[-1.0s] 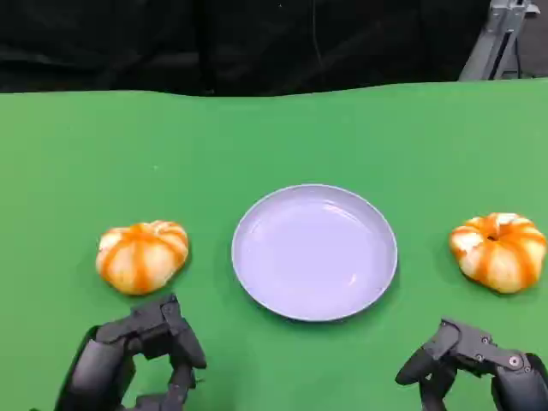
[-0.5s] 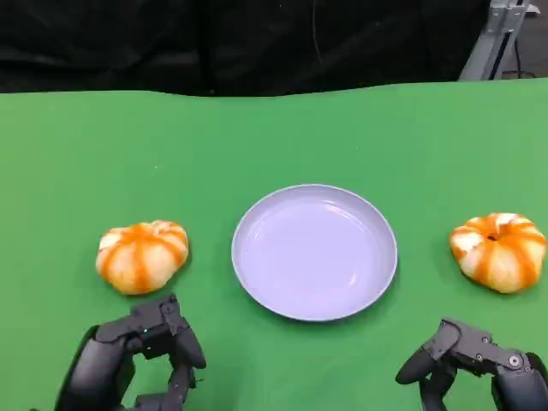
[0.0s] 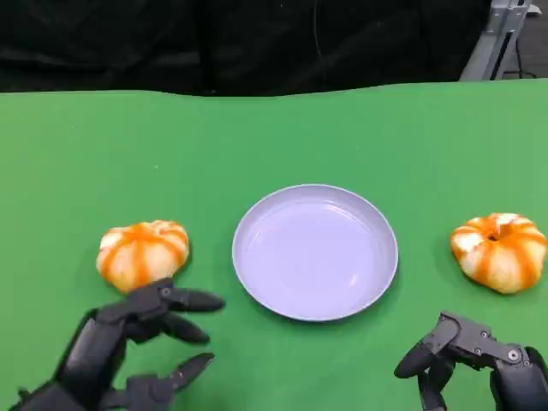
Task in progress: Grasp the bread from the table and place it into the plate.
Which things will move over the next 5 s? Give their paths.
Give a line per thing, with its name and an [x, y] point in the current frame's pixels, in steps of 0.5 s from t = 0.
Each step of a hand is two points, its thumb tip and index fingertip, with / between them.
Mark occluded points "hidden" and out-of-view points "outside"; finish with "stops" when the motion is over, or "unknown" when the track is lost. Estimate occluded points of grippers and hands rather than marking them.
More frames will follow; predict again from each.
orange striped bread: [142, 257] [142, 257] [142, 257] [142, 257] [142, 257] [142, 257] [145, 255] [147, 253] [166, 244] [194, 231] [223, 218]
left robot hand: [213, 355]/[224, 303] [182, 322]/[193, 229] [176, 311]/[187, 220] [167, 293]/[178, 219] [161, 291]/[174, 227] [161, 289]/[175, 225] [163, 282]/[174, 229] [163, 279]/[176, 229] [177, 273]/[198, 223] [201, 265]/[232, 213] [225, 257]/[266, 203]

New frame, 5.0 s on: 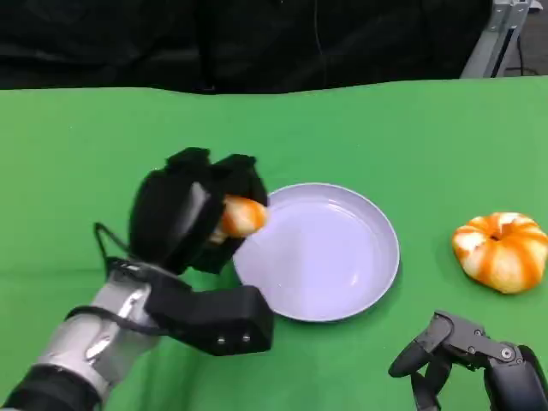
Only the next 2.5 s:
orange striped bread: [223, 218] [287, 229] [314, 252] [321, 259] stops
left robot hand: [225, 257]/[266, 203] [282, 265]/[330, 211] [299, 284]/[351, 213] [296, 293]/[332, 199] [256, 308]/[282, 206] [229, 339]/[243, 271]

